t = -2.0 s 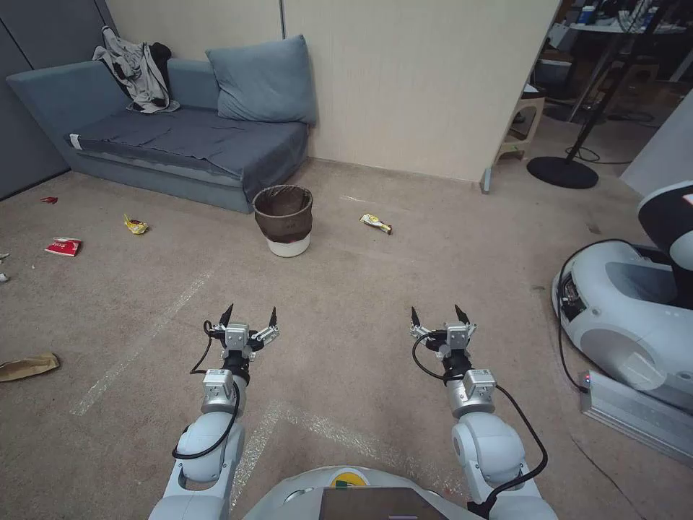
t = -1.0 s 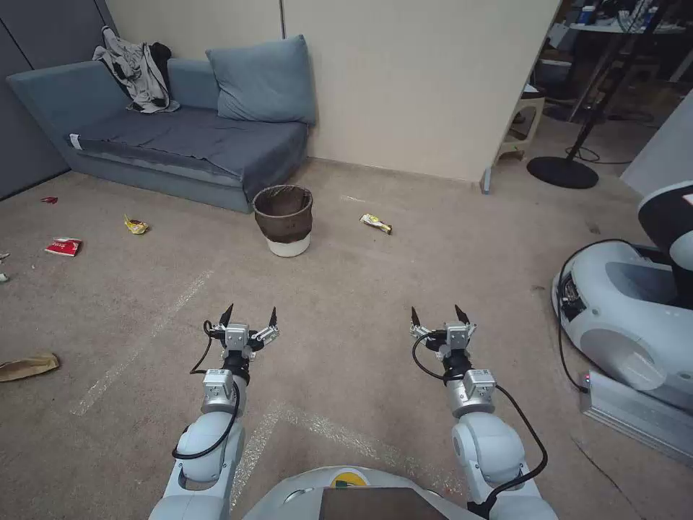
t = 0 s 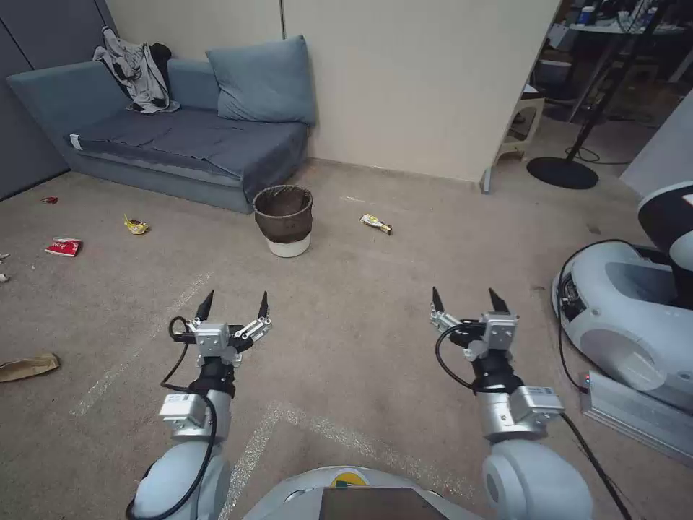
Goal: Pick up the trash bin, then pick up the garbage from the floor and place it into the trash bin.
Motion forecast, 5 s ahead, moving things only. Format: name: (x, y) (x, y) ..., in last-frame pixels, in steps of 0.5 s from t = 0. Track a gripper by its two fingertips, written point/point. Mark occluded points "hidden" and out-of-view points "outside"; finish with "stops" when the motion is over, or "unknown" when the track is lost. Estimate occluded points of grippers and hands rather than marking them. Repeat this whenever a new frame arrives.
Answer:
trash bin with dark liner: (284, 220) (284, 220) (284, 220) (284, 220) (283, 223) (281, 230) (278, 243) (275, 256) (271, 272) (266, 289) (261, 311)
yellow and silver snack wrapper: (376, 223) (376, 223) (376, 223) (376, 223) (376, 226) (378, 232) (380, 244) (381, 255) (384, 268) (386, 283) (390, 301)
robot's left gripper: (217, 293)/(268, 293) (199, 291)/(257, 288) stops

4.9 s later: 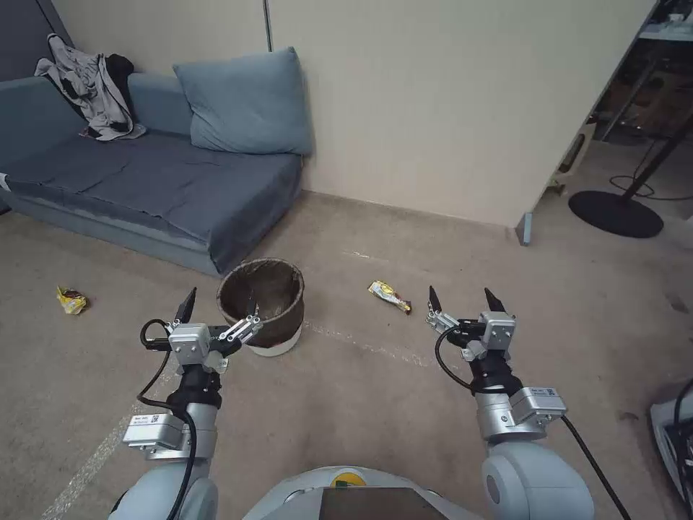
trash bin with dark liner: (262, 307) (257, 330) (253, 344) stops
yellow and silver snack wrapper: (390, 297) (393, 316) (395, 326) stops
robot's left gripper: (198, 291)/(255, 288) (197, 291)/(255, 287) (196, 291)/(254, 288) (188, 288)/(245, 284) (189, 285)/(240, 282) (191, 283)/(237, 281) (195, 296)/(236, 292) (186, 323)/(229, 317) (183, 339)/(226, 332) (186, 346)/(228, 338) (192, 350)/(233, 340)
robot's right gripper: (484, 292)/(432, 290) (484, 291)/(432, 289) (485, 290)/(433, 288) (487, 290)/(435, 287) (487, 293)/(436, 290) (478, 299)/(430, 296) (476, 304)/(428, 301) (470, 307)/(423, 306) stops

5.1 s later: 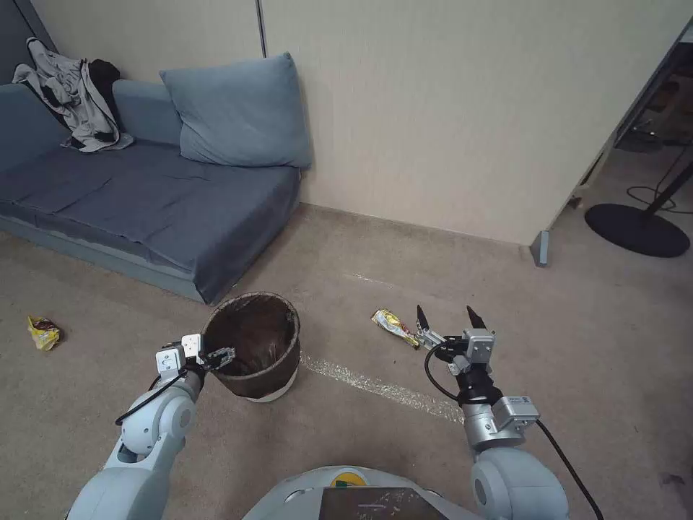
trash bin with dark liner: (252, 347) (249, 348) (247, 350) (252, 350) (254, 342) (260, 322) (253, 316) (254, 318) stops
robot's left gripper: (192, 351)/(233, 341) (188, 354)/(230, 344) (199, 352)/(222, 346) (208, 345)/(211, 344) (210, 331)/(212, 330) (211, 305)/(213, 304) (199, 299)/(201, 299) (199, 301)/(201, 301) stops

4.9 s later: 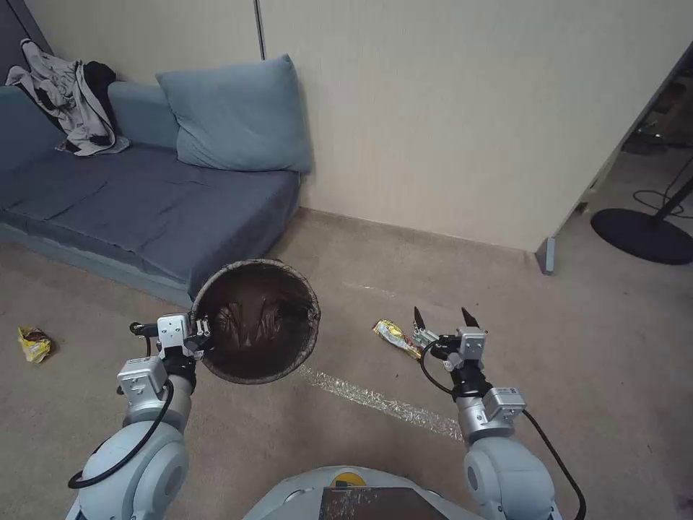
trash bin with dark liner: (256, 322) (256, 322) (257, 320) (257, 320) (256, 323) (254, 330) (250, 337) (248, 341) stops
yellow and silver snack wrapper: (397, 339) (398, 350) (401, 361) stops
robot's left gripper: (203, 303)/(205, 302) (203, 303)/(205, 303) (203, 302)/(205, 302) (205, 300)/(208, 300) (202, 304)/(204, 304) (200, 313)/(202, 312) (195, 320)/(197, 319) (194, 324)/(196, 323) stops
robot's right gripper: (460, 310)/(416, 310) (460, 310)/(415, 310) (460, 311)/(415, 310) (465, 311)/(424, 315) (454, 319)/(421, 327) (433, 329)/(406, 342) (416, 350)/(392, 364) (415, 352)/(391, 365) (418, 359)/(394, 372) (413, 361)/(393, 373) (403, 364)/(397, 368)

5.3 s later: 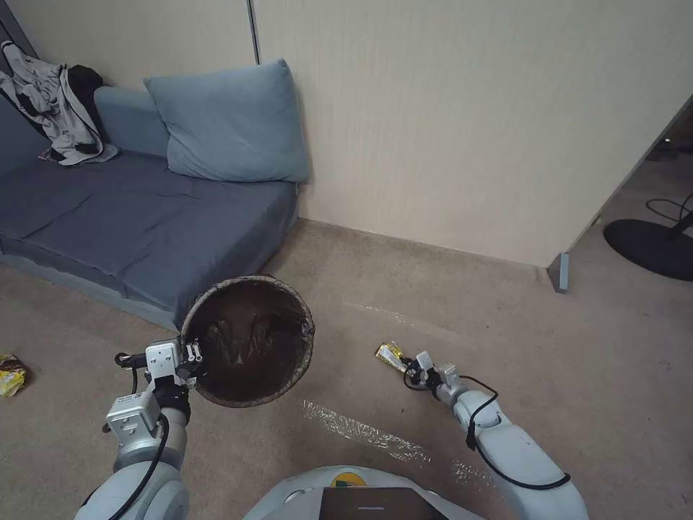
yellow and silver snack wrapper: (400, 362) (400, 328) (390, 297) (345, 289) (284, 308) (255, 331) (254, 351) (259, 362) stops
robot's right gripper: (401, 363)/(401, 363) (402, 325)/(402, 325) (398, 291)/(398, 291) (356, 281)/(356, 281) (297, 309)/(297, 309) (266, 333)/(266, 334) (268, 313)/(257, 332) (281, 294)/(253, 338) (334, 259)/(302, 295) (392, 262)/(354, 285) (435, 277)/(392, 292)

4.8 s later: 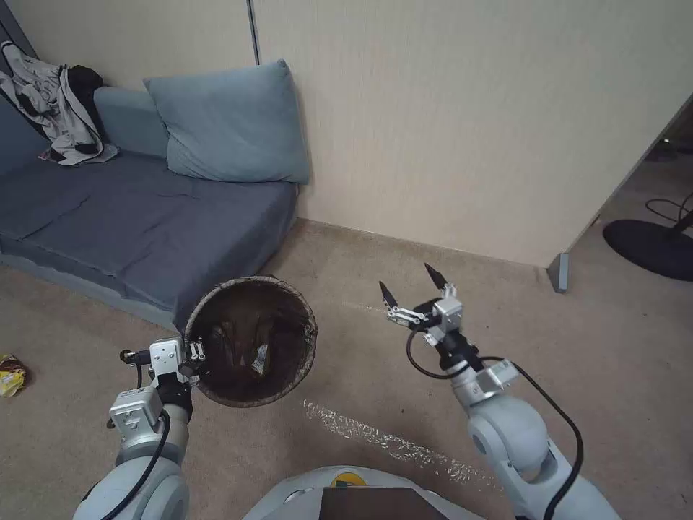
robot's right gripper: (424, 267)/(381, 284) (446, 287)/(401, 299) (466, 300)/(418, 307) (466, 299)/(419, 305) (465, 299)/(418, 305) (463, 299)/(417, 305) (463, 298)/(416, 304) (461, 297)/(415, 303) (462, 297)/(416, 302) (463, 294)/(417, 300) (467, 295)/(421, 299)

